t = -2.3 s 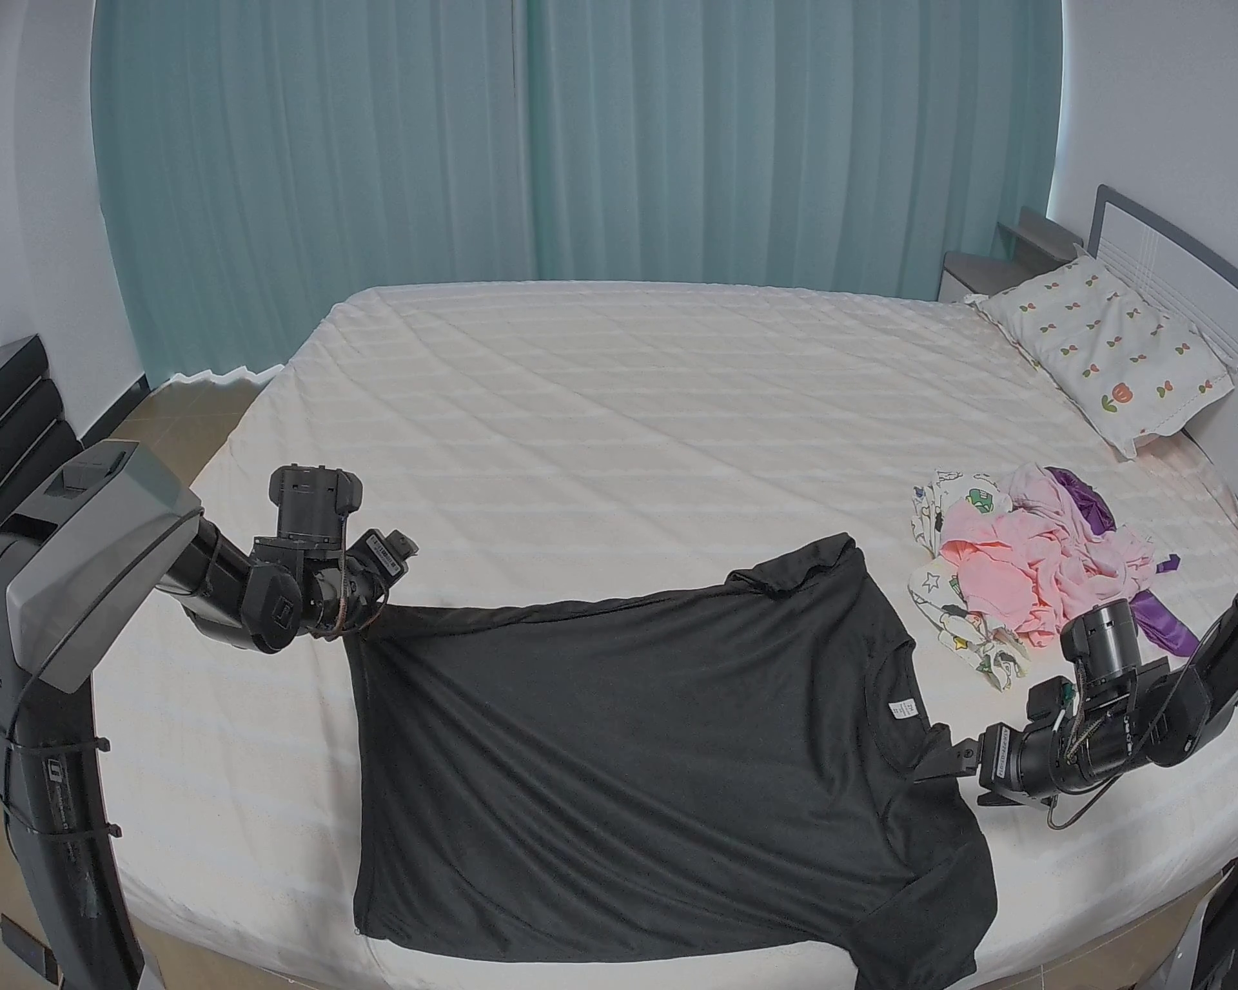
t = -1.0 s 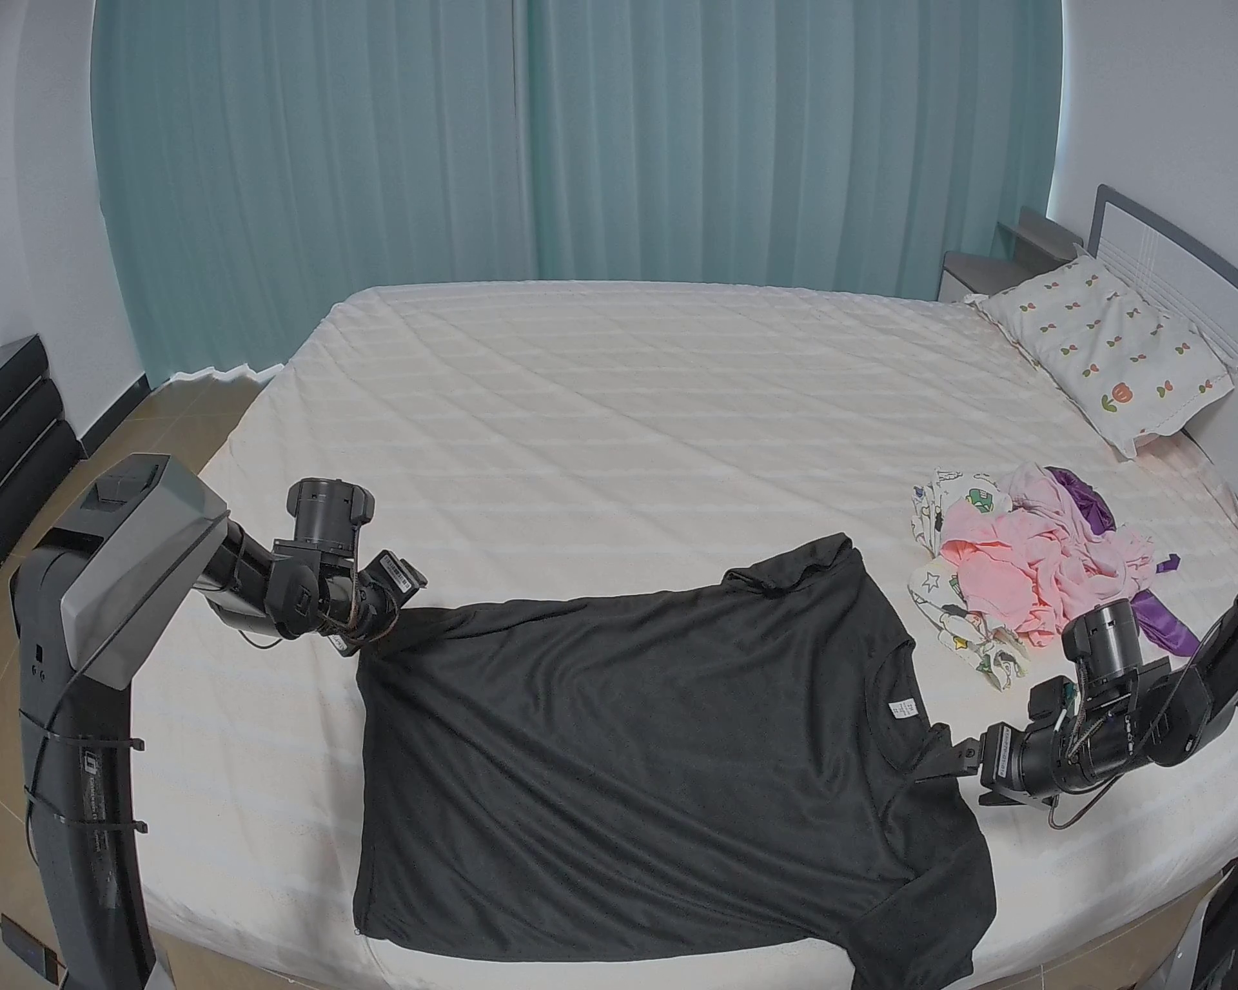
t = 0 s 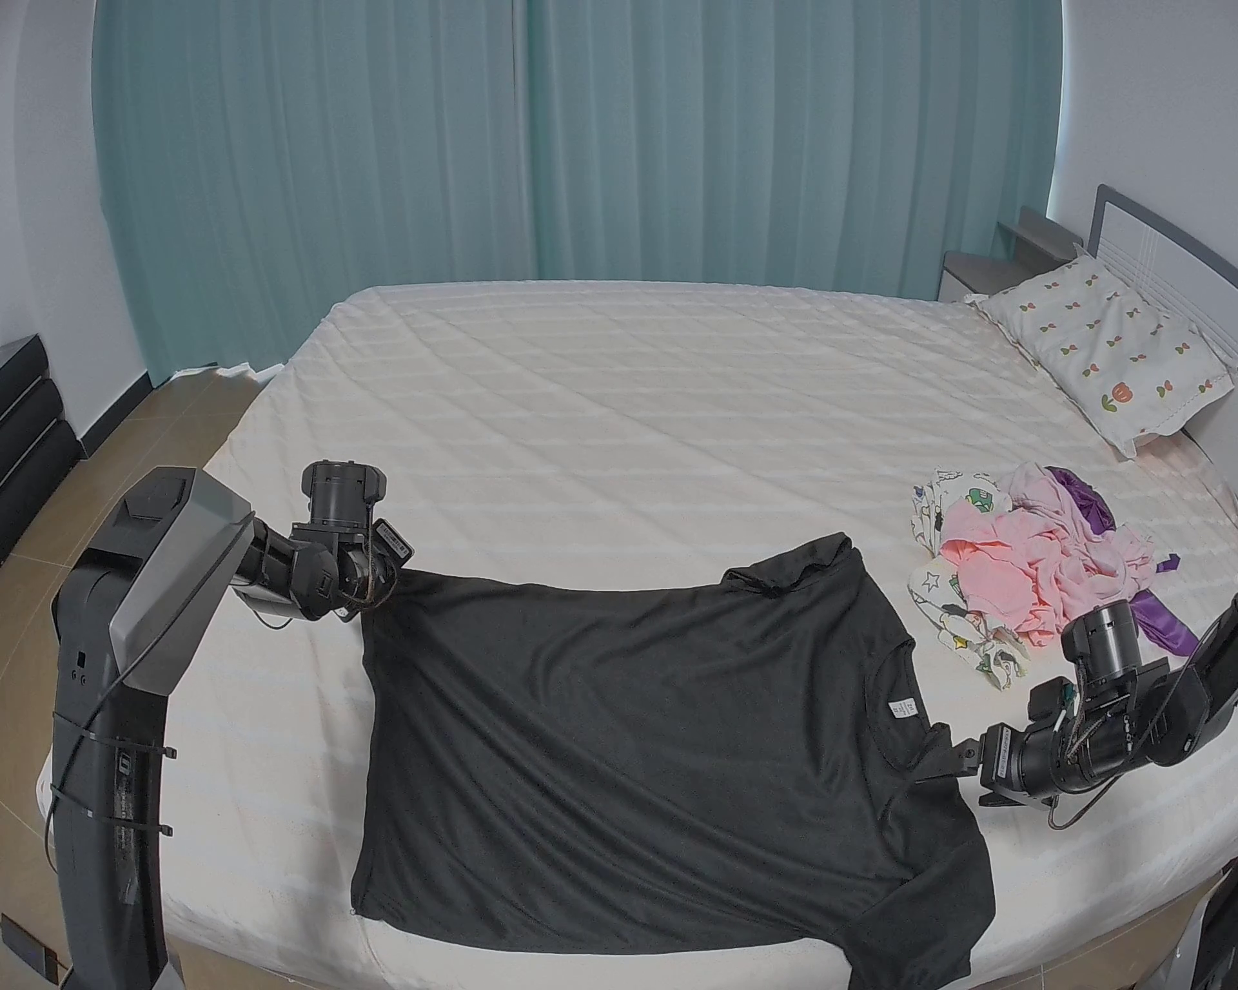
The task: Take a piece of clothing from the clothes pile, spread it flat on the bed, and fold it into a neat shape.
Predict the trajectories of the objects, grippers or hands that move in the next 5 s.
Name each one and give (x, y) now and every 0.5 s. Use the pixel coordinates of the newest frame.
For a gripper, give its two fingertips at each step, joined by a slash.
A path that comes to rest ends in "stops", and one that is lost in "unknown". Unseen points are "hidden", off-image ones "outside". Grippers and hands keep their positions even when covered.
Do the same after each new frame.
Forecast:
black T-shirt: (671, 764) (671, 764) (671, 764) (675, 719) (677, 691) (677, 690) (674, 692) (668, 696) (665, 699) (663, 703) (660, 710)
robot's left gripper: (380, 570)/(383, 567) (344, 601)/(395, 545) (327, 677)/(382, 618) (341, 775)/(397, 715) (372, 817)/(436, 766) (372, 824)/(437, 776) (389, 819)/(394, 816) (361, 845)/(367, 843) (360, 841)/(365, 838) (356, 843)/(361, 841) (338, 861)/(344, 859)
robot's right gripper: (920, 773)/(981, 798) (920, 774)/(981, 798) (922, 775)/(983, 799) (922, 777)/(984, 800) (921, 778)/(983, 800) (921, 778)/(983, 801) (924, 804)/(990, 813) (910, 862)/(979, 850) (885, 872)/(952, 855) (938, 898)/(942, 896) (951, 909)/(955, 907)

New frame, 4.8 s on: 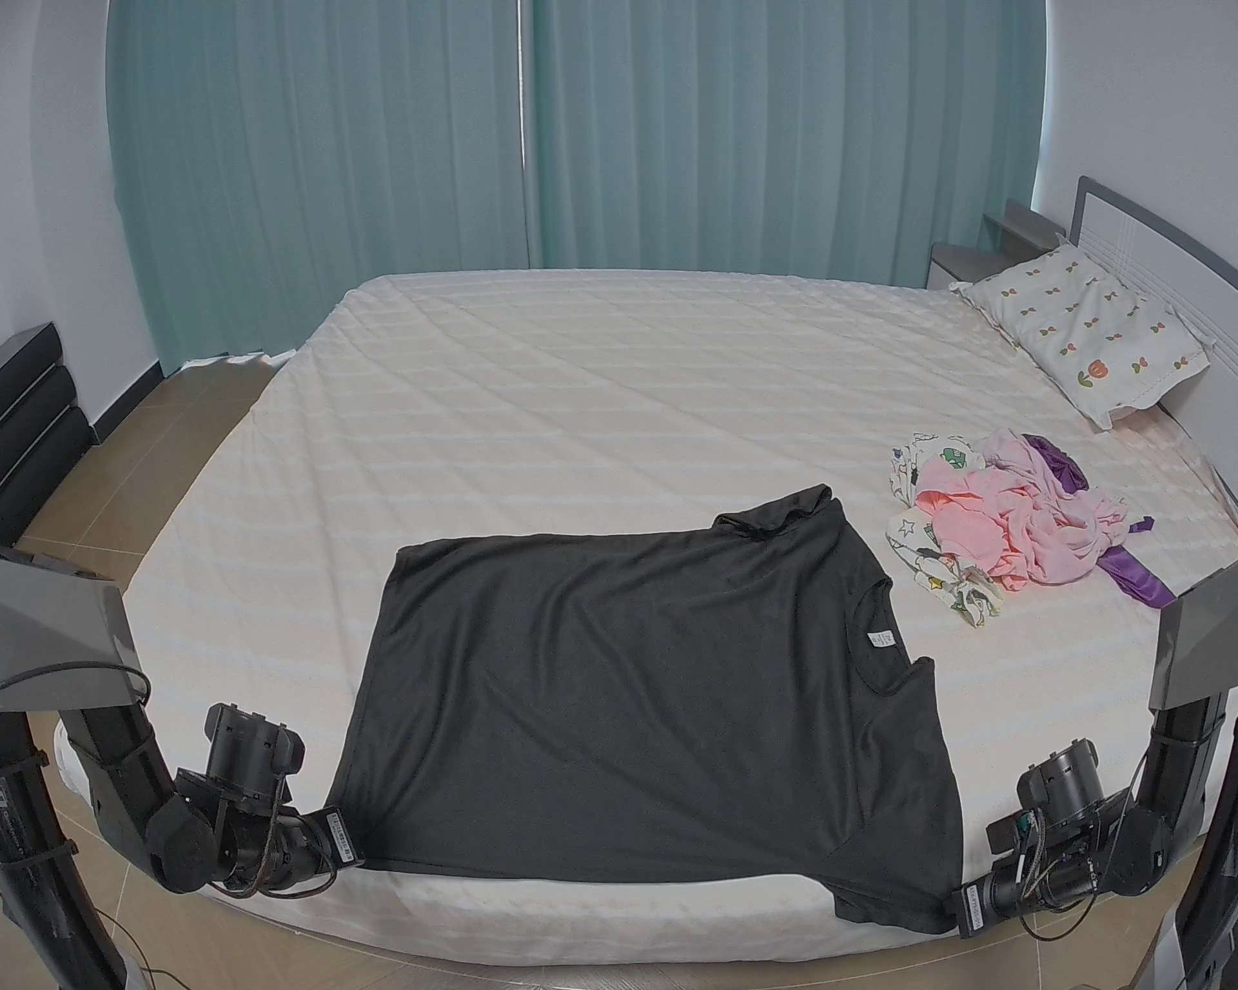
black T-shirt: (662, 706) (658, 714) (658, 715) (658, 715) (658, 737) (658, 774) (676, 783) (683, 791) (685, 802) (687, 812) (687, 812)
robot's left gripper: (343, 850)/(349, 848) (336, 876)/(342, 875) (304, 882)/(380, 869) (288, 824)/(368, 801) (281, 784)/(353, 739) (283, 778)/(354, 733) (283, 774)/(353, 728) (297, 777)/(361, 718) (323, 782)/(376, 709) (324, 792)/(376, 719) (323, 793)/(376, 720)
robot's right gripper: (950, 904)/(954, 903) (952, 911)/(955, 909) (926, 920)/(984, 889) (946, 806)/(1019, 796) (927, 752)/(997, 758) (919, 759)/(990, 764) (914, 733)/(982, 751) (847, 586)/(902, 640) (777, 562)/(831, 617) (764, 567)/(816, 619) (753, 519)/(801, 573)

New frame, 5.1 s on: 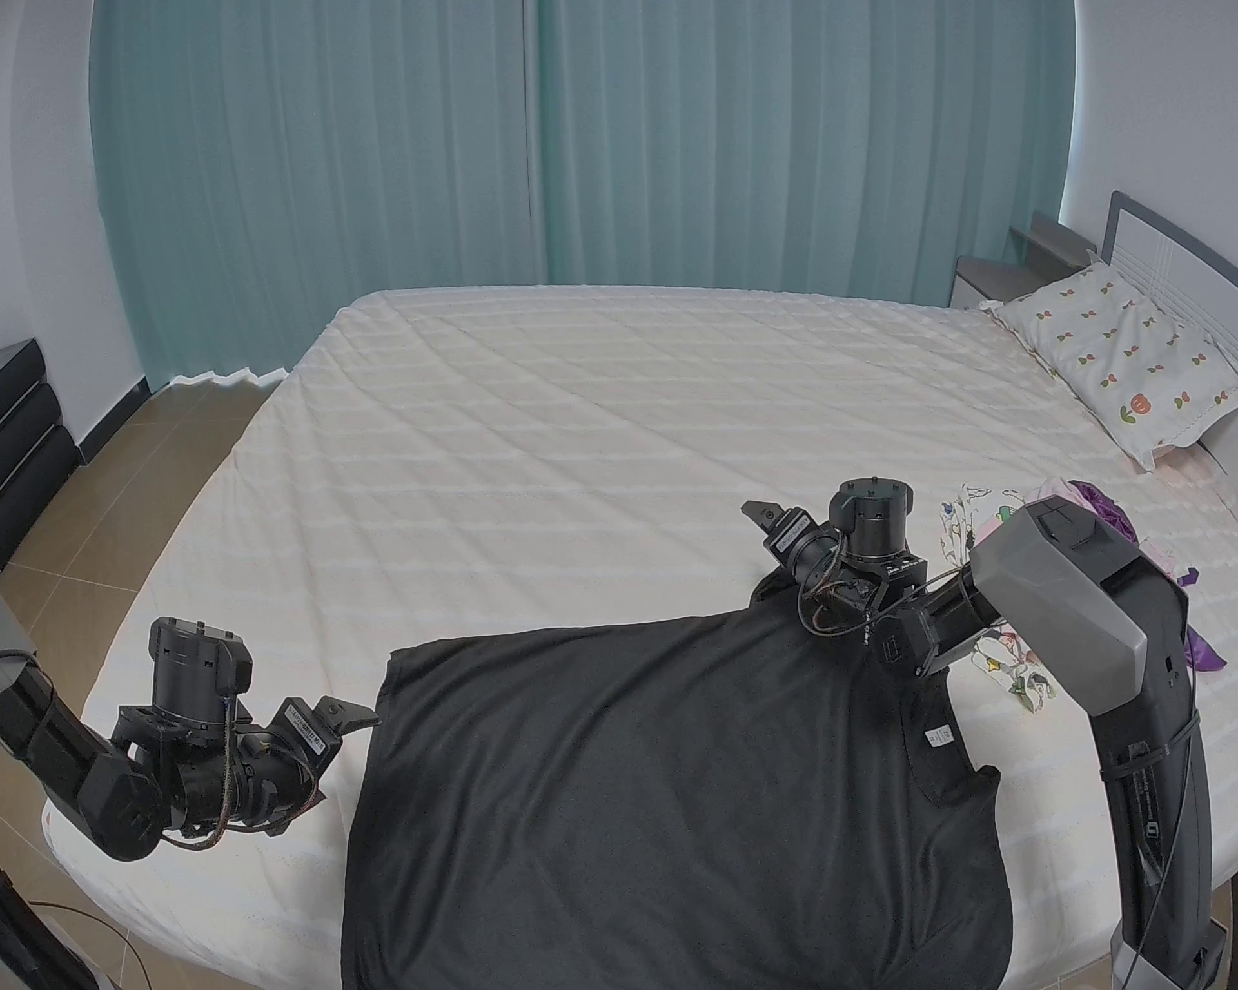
robot's left gripper: (323, 793)/(375, 720) (322, 796)/(375, 723) (322, 798)/(374, 725) (322, 797)/(374, 724) (322, 798)/(374, 725) (321, 798)/(373, 725) (319, 799)/(371, 726) (319, 799)/(371, 726) (320, 799)/(372, 726) (320, 797)/(372, 724) (325, 699)/(378, 623)
robot's right gripper: (750, 507)/(797, 561) (762, 511)/(814, 556) (753, 545)/(817, 568) (772, 558)/(775, 559) (762, 546)/(766, 547) (735, 552)/(806, 564) (737, 560)/(809, 570) (768, 571)/(772, 571) (754, 533)/(758, 534) (722, 534)/(781, 542) (779, 528)/(850, 546)

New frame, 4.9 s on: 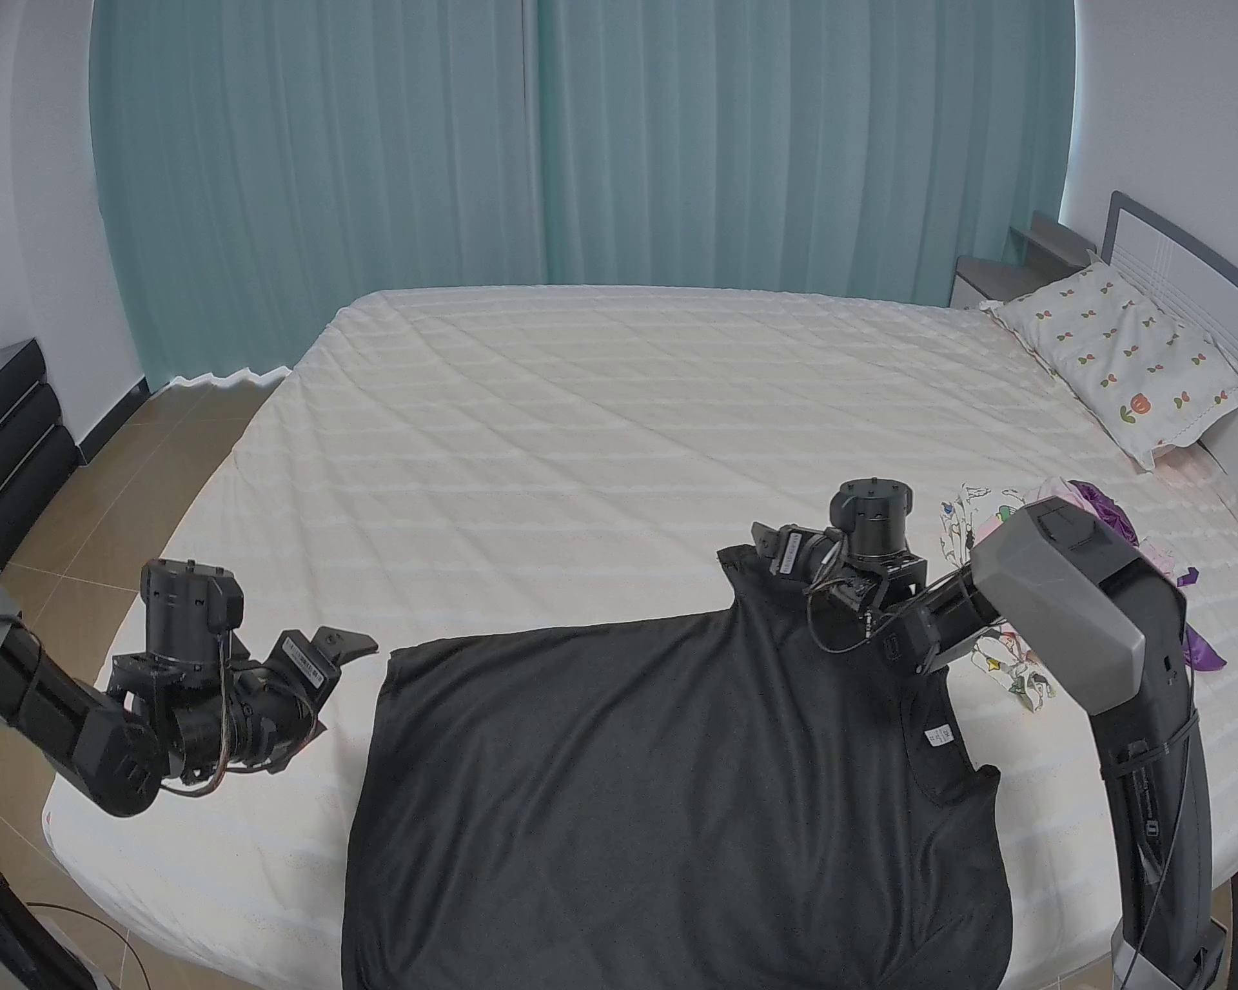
black T-shirt: (687, 808) (687, 808) (687, 808) (687, 808) (681, 804) (681, 804) (681, 803) (681, 803) (681, 804) (681, 804) (682, 773)
robot's left gripper: (323, 723)/(374, 645) (364, 644)/(422, 581) (375, 668)/(436, 620) (403, 655)/(406, 652) (373, 619)/(377, 616) (364, 613)/(367, 610) (365, 617)/(369, 614) (365, 616)/(368, 614) (353, 629)/(386, 602) (321, 653)/(381, 602) (320, 773)/(381, 711)
robot's right gripper: (764, 525)/(837, 540) (847, 551)/(914, 574) (872, 559)/(937, 585) (861, 574)/(923, 597) (863, 578)/(923, 600) (869, 586)/(924, 613) (884, 605)/(907, 617) (913, 618)/(916, 620) (891, 608)/(937, 633) (919, 604)/(970, 639) (962, 666)/(1008, 716)

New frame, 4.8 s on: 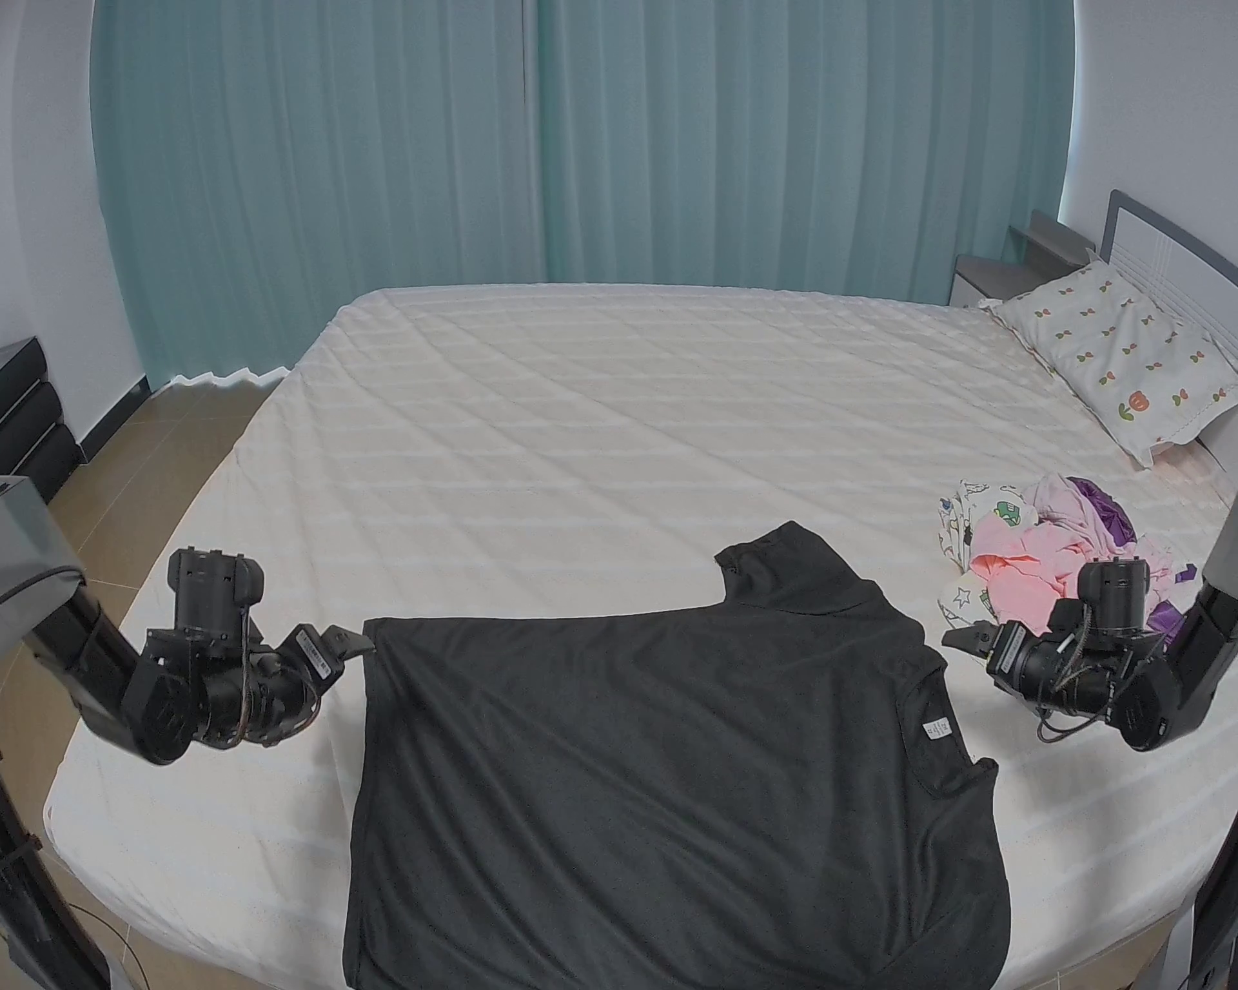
black T-shirt: (681, 799) (685, 735) (687, 692) (687, 688) (687, 688) (687, 686) (687, 679) (684, 673) stops
robot's left gripper: (313, 707)/(372, 647) (328, 839)/(388, 777) (345, 835)/(402, 778) (365, 853)/(427, 805) (386, 854)/(417, 831) (392, 830)/(395, 826) (381, 805)/(383, 801) (379, 803)/(382, 799) (380, 810)/(383, 806) stops
robot's right gripper: (946, 637)/(996, 679) (969, 709)/(1013, 763) (968, 725)/(1012, 777) (966, 729)/(1010, 781) (963, 720)/(1007, 771) (964, 756)/(1014, 792) (938, 748)/(991, 777) (932, 731)/(935, 733) (907, 687)/(933, 702) (930, 692)/(979, 725) (921, 780)/(975, 801)

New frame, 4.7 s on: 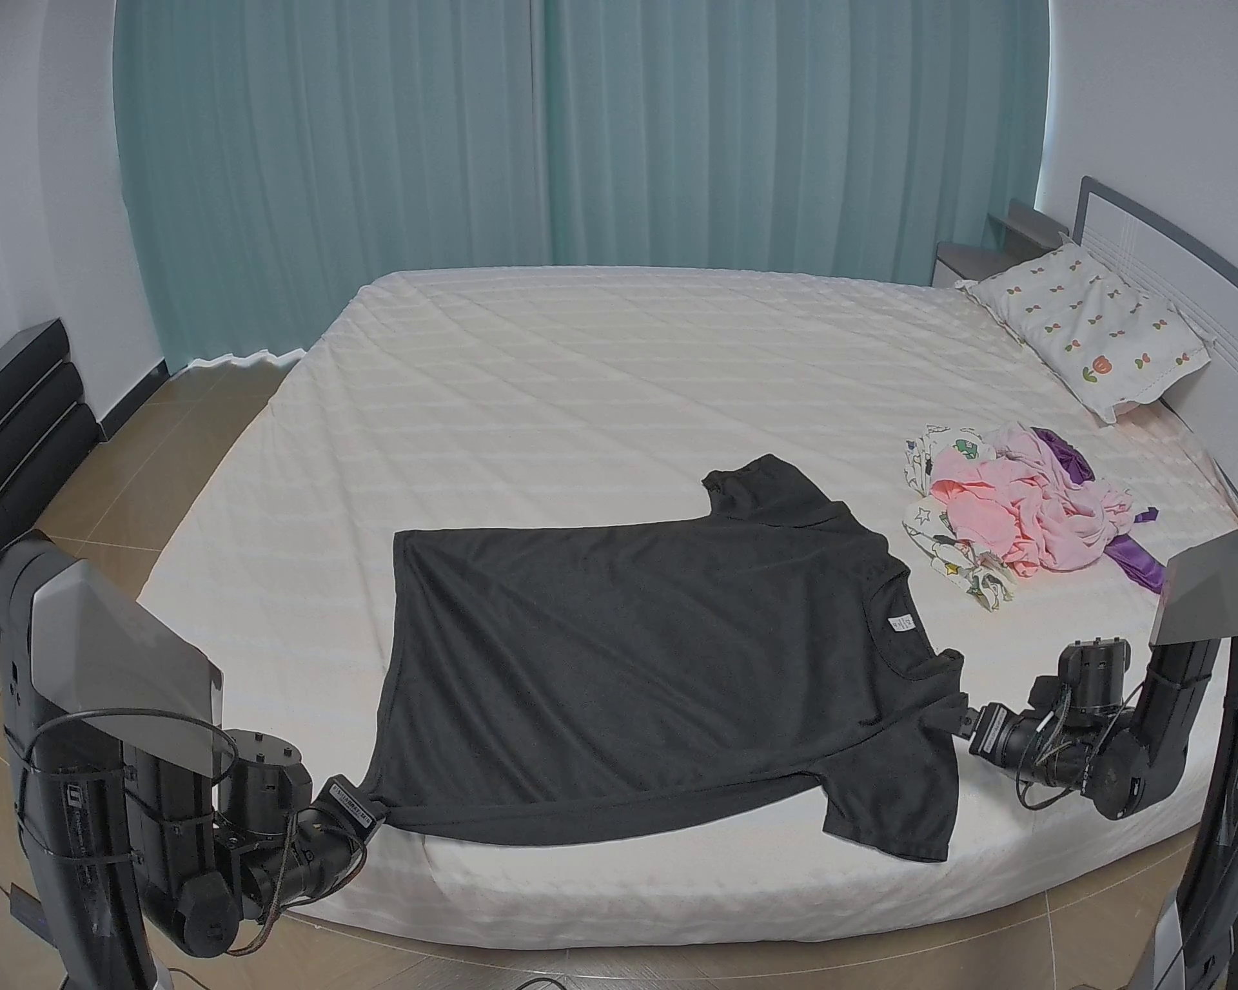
black T-shirt: (681, 669) (681, 669) (681, 669) (683, 671) (682, 679) (681, 687) (680, 699) (677, 714) (676, 723) (678, 700) (679, 679)
robot's left gripper: (381, 815)/(383, 810) (381, 815)/(384, 811) (381, 815)/(384, 811) (381, 815)/(384, 811) (373, 818)/(377, 814) (360, 837)/(364, 833) (370, 871)/(374, 869) (367, 910)/(372, 908) (368, 922)/(373, 920) (362, 829)/(366, 826) (354, 768)/(359, 764)
robot's right gripper: (930, 719)/(980, 750) (908, 805)/(965, 821) (896, 828)/(947, 840) (947, 848)/(950, 849) (982, 852)/(986, 853) (1008, 870)/(1011, 871) (1018, 867)/(1022, 867) (1031, 873)/(1034, 873) (1042, 862)/(1045, 862) (1036, 774)/(1039, 774) (1024, 693)/(1028, 694)

